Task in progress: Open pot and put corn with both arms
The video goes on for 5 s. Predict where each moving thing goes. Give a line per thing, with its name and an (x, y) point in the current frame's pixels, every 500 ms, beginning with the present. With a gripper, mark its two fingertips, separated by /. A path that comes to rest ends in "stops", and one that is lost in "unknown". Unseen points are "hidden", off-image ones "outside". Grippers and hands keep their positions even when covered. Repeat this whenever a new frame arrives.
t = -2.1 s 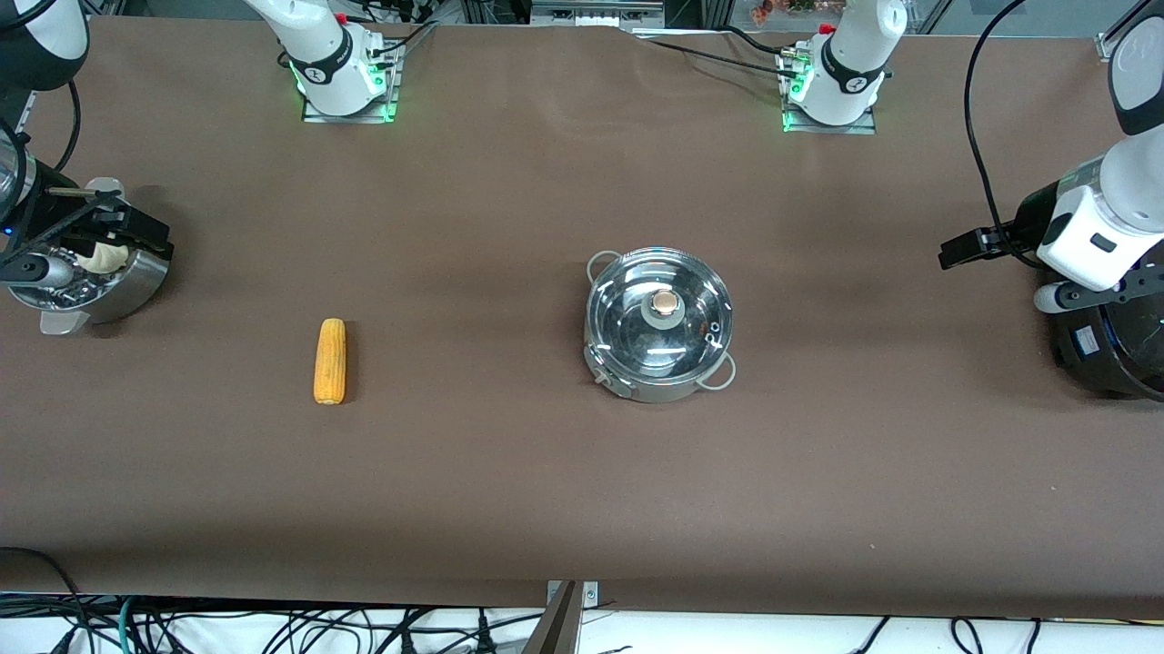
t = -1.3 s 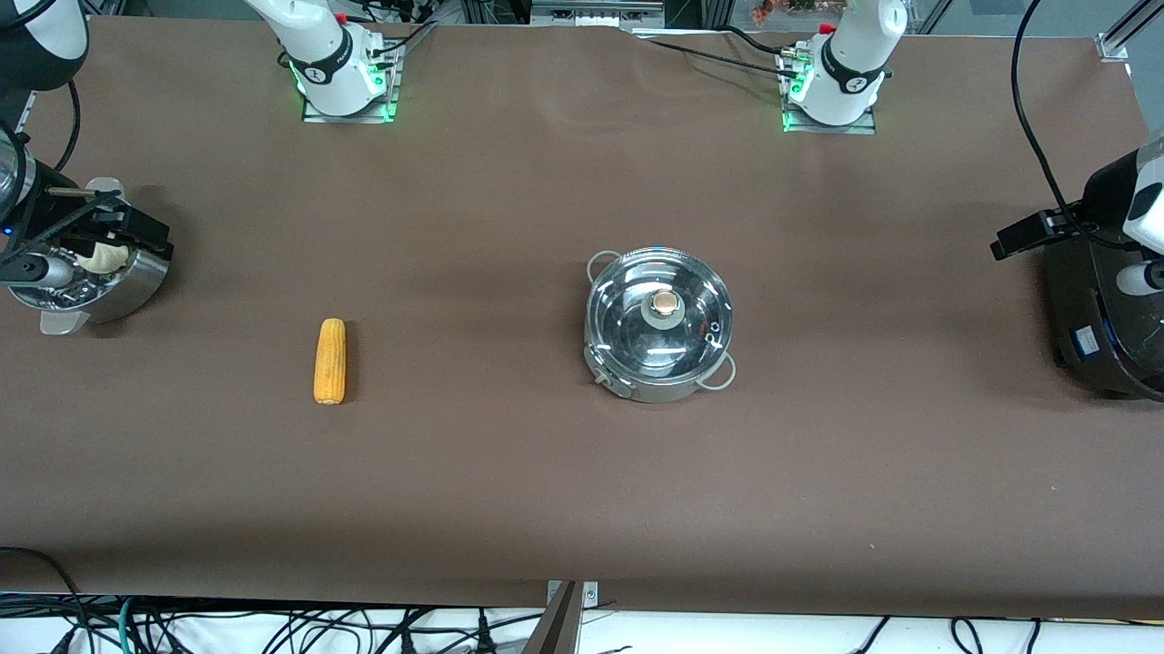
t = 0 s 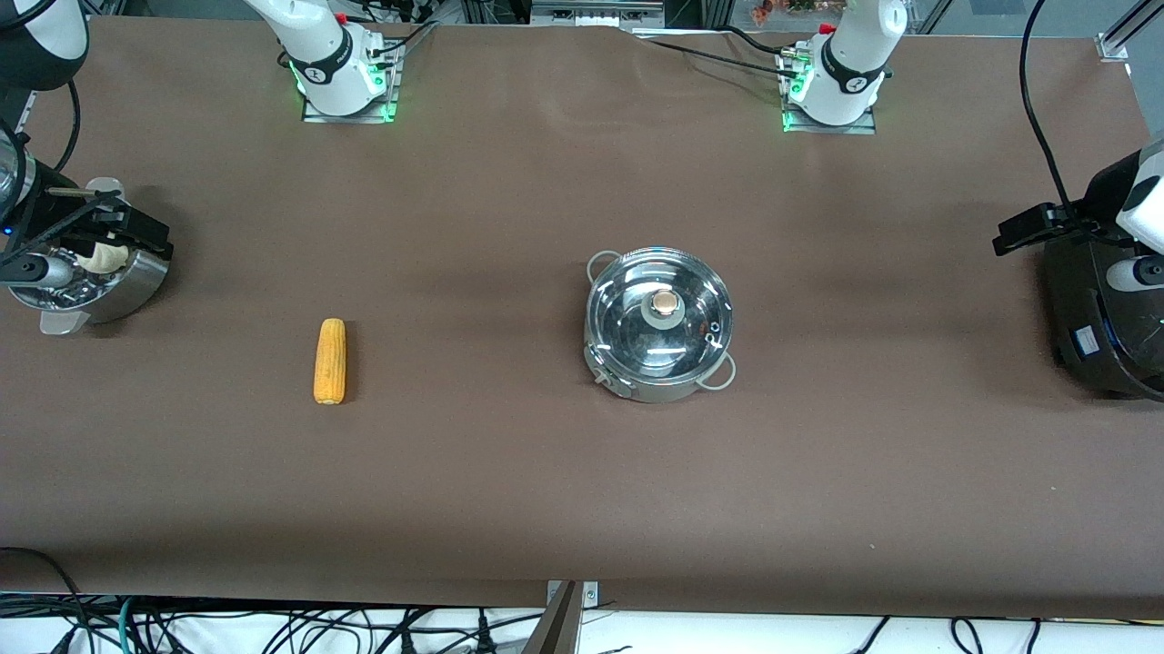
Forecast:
robot's left gripper: (998, 247)/(1069, 238) (998, 247)/(1069, 238) (998, 247)/(1069, 238) (997, 246)/(1068, 239) (981, 245)/(1052, 239) (904, 238)/(972, 236) (771, 260)/(835, 258) (682, 282)/(740, 277) (647, 296)/(702, 291) (639, 299)/(693, 294) (636, 300)/(689, 295)
robot's right gripper: (95, 251)/(166, 254) (95, 251)/(166, 254) (94, 251)/(166, 254) (108, 260)/(177, 263) (134, 294)/(199, 295) (201, 345)/(259, 345) (252, 373)/(304, 372) (284, 388)/(333, 386) (302, 388)/(350, 383) (305, 383)/(352, 377) (300, 379)/(347, 371)

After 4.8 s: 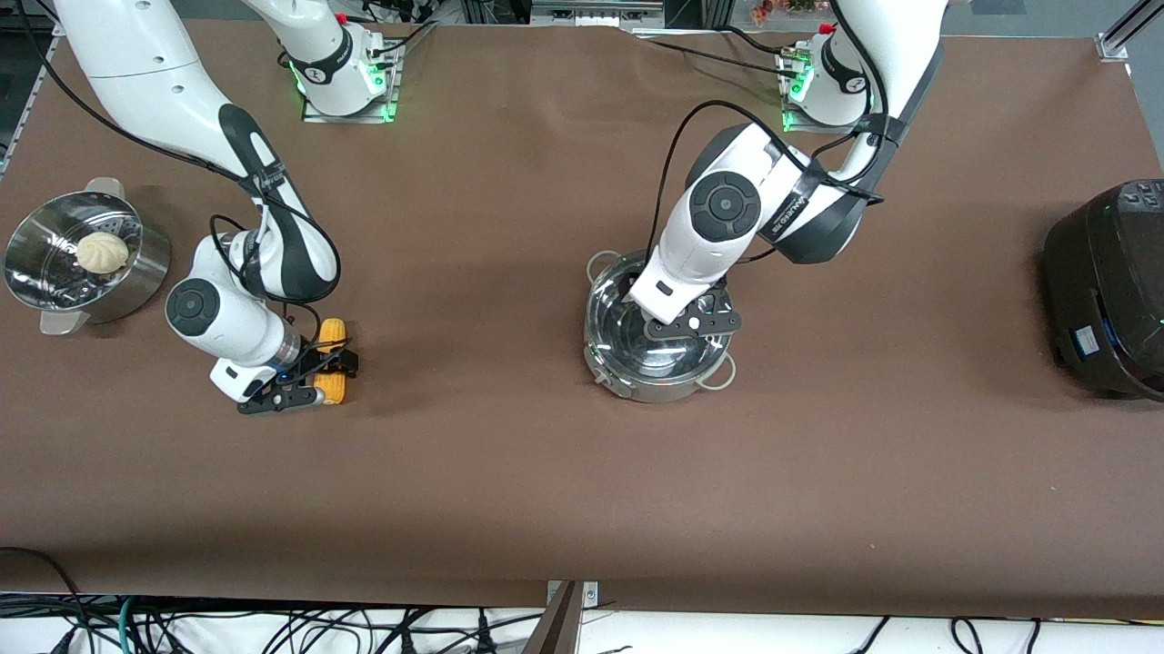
yellow corn cob: (329, 362) (329, 362) (329, 362) (329, 360) (328, 354) (347, 341) (462, 296) (592, 273) (640, 290) (651, 302) (652, 309)
glass pot lid with knob: (660, 314) (660, 314) (660, 314) (672, 315) (724, 318) (781, 322) (860, 332) (889, 343) (882, 347) (870, 348) (866, 349)
robot's left gripper: (637, 299)/(690, 295) (637, 302)/(680, 299) (645, 304)/(674, 302) (646, 304)/(674, 302) (682, 295)/(712, 291) (774, 310)/(806, 309) (858, 319)/(889, 322) (888, 330)/(917, 335) (880, 334)/(907, 339) (867, 339)/(893, 343) (862, 336)/(895, 342)
robot's right gripper: (303, 380)/(349, 373) (298, 378)/(345, 370) (299, 373)/(345, 365) (304, 371)/(344, 365) (315, 366)/(338, 362) (323, 351)/(340, 348) (451, 302)/(472, 299) (583, 277)/(603, 275) (633, 292)/(651, 291) (644, 306)/(661, 305) (645, 313)/(659, 311)

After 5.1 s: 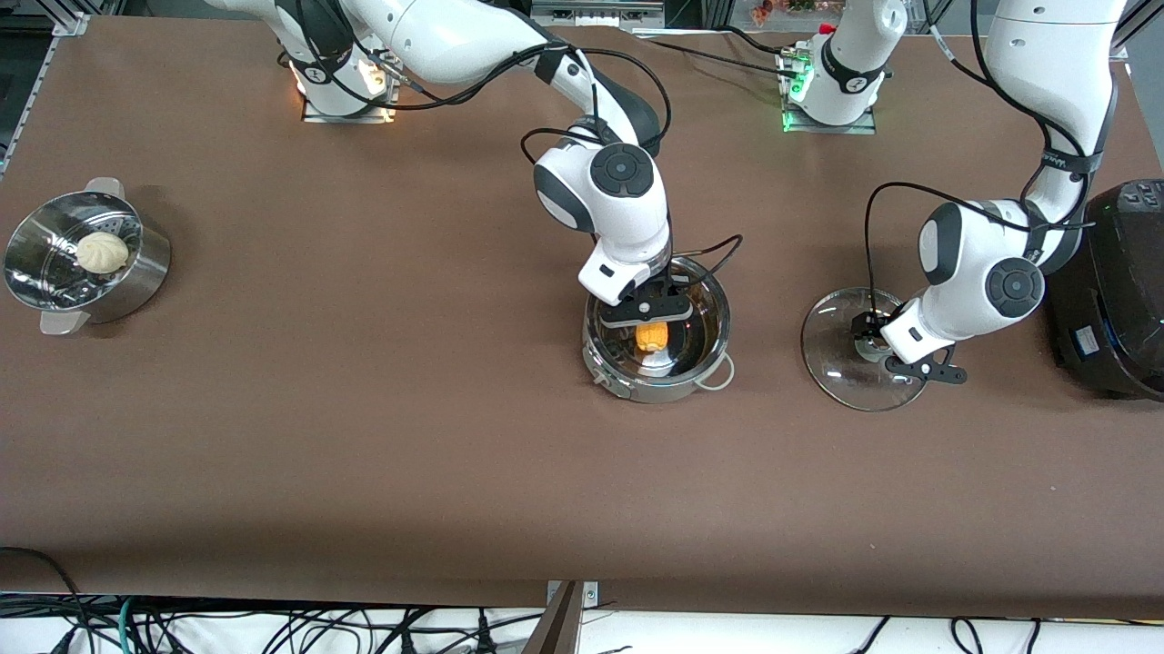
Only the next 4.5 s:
robot's left gripper: (860, 335)/(899, 342) (859, 328)/(907, 337) (892, 303)/(945, 311) (938, 274)/(999, 283) (1015, 212)/(1089, 220) (1023, 184)/(1101, 188) (1016, 188)/(1092, 186) stops
robot's right gripper: (643, 314)/(658, 312) (623, 312)/(671, 307) (609, 307)/(664, 302) (516, 307)/(580, 304) (340, 314)/(410, 323) (138, 316)/(211, 322) (87, 308)/(158, 319) (76, 233)/(144, 249) (105, 203)/(172, 216) (117, 207)/(185, 217)

